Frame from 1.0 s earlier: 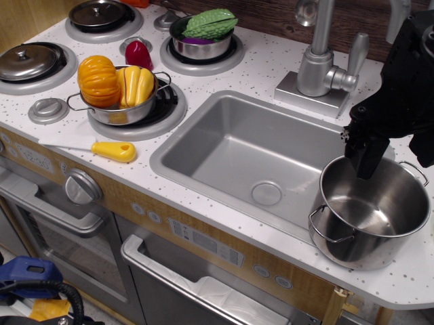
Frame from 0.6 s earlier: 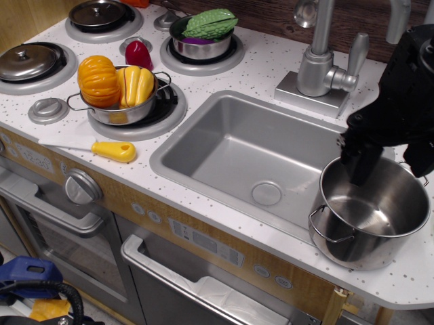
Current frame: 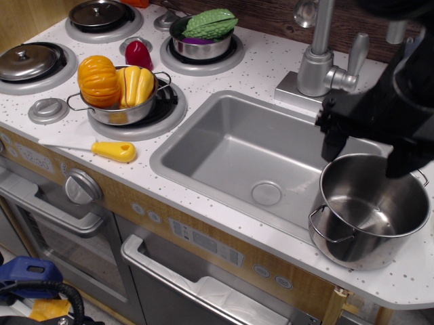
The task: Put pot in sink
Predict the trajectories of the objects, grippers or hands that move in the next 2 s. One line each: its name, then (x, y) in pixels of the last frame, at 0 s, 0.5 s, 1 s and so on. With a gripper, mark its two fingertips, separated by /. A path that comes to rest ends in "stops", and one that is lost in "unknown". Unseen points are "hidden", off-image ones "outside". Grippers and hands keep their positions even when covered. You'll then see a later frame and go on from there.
tall stainless steel pot: (369, 211) (369, 211) (369, 211) (347, 171) (324, 130)
black robot gripper: (328, 159)/(393, 176) (310, 169)/(370, 185) (306, 187)/(347, 196) (291, 150)/(319, 157) (275, 113)/(290, 117)

